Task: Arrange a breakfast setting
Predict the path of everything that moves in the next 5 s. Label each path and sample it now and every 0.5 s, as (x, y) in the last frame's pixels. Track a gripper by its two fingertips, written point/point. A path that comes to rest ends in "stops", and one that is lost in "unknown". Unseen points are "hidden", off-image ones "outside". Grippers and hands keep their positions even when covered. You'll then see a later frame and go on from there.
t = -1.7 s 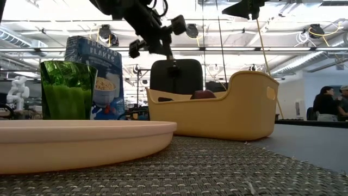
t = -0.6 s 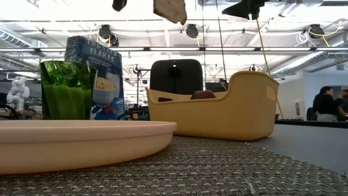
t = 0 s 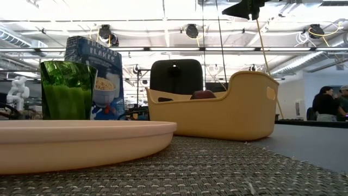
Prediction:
slice of brown bread: hidden hidden (66, 41) (63, 63) (60, 83) (67, 92) (69, 96) (68, 98) (67, 98) hidden hidden
robot's left gripper: outside outside outside (102, 19)/(104, 12) (111, 51)/(113, 46) (116, 66)/(118, 63) (115, 70)/(121, 59) (113, 76)/(125, 51) (112, 76)/(125, 51) (105, 54)/(115, 28) (112, 28)/(116, 5)

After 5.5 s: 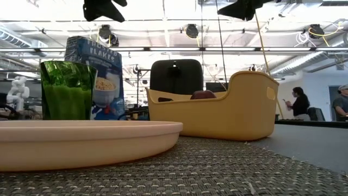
yellow plastic basket: (217, 110) (217, 110) (217, 110) (217, 110) (217, 110) (217, 110) (217, 110) (217, 110) (220, 104) (223, 101) (225, 99)
robot's right gripper: outside/(218, 12) outside/(204, 10) outside/(196, 17) outside/(189, 19) (193, 53)/(191, 61) (201, 68)/(198, 73) (206, 83)/(204, 87) (203, 79)/(201, 86) (201, 94)/(201, 98) (201, 101)/(200, 104) (207, 108)/(205, 108)

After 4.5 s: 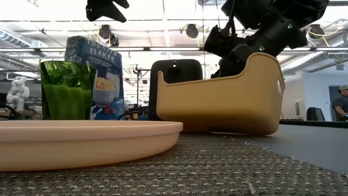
yellow plastic basket: (223, 101) (225, 99) (226, 99) (225, 101) (223, 106) (222, 111) stops
dark red apple: hidden hidden hidden hidden hidden (213, 34) (200, 0) (198, 0) hidden hidden hidden
robot's left gripper: (126, 22)/(128, 8) (126, 22)/(128, 8) (126, 22)/(128, 8) (126, 22)/(128, 8) (126, 22)/(128, 8) (127, 21)/(128, 7) (147, 4)/outside outside outside outside outside
robot's right gripper: (201, 101)/(200, 104) (207, 108)/(205, 108) (207, 108)/(205, 108) (206, 108)/(205, 108) (199, 85)/(199, 88) (194, 13)/(194, 26) outside outside outside outside outside

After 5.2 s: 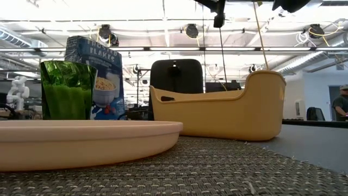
dark red apple: hidden hidden hidden hidden hidden hidden (136, 28) (130, 51) (124, 85) (121, 107) (122, 108)
robot's left gripper: outside outside outside outside outside outside (150, 11)/outside (135, 49)/(134, 36) (125, 89)/(124, 83) (125, 106)/(124, 101) (126, 107)/(125, 103)
robot's right gripper: outside outside outside outside/(191, 2) outside outside/(213, 6) outside/(216, 16) outside/(218, 22) stops

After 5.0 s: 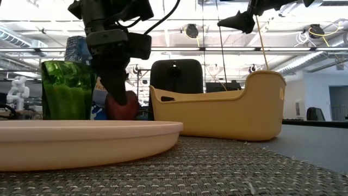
robot's left gripper: (126, 107)/(125, 103) (128, 107)/(128, 101) (128, 107)/(128, 101) (128, 108)/(128, 100) (127, 108)/(129, 99) (127, 89)/(129, 74) (104, 43)/(104, 8) outside outside outside outside

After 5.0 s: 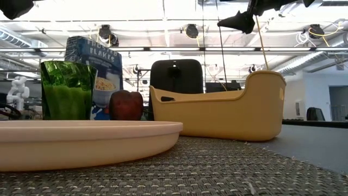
metal spoon: hidden hidden hidden hidden hidden hidden hidden hidden (66, 20) (118, 9) (150, 3)
robot's left gripper: outside outside outside outside outside outside outside outside outside outside (115, 0)/outside
robot's right gripper: outside/(218, 23) outside/(218, 23) outside/(218, 23) outside/(218, 23) outside/(218, 23) outside/(218, 23) outside/(218, 23) outside/(218, 23) (213, 2)/(215, 28) outside/(187, 27) outside/(173, 29)

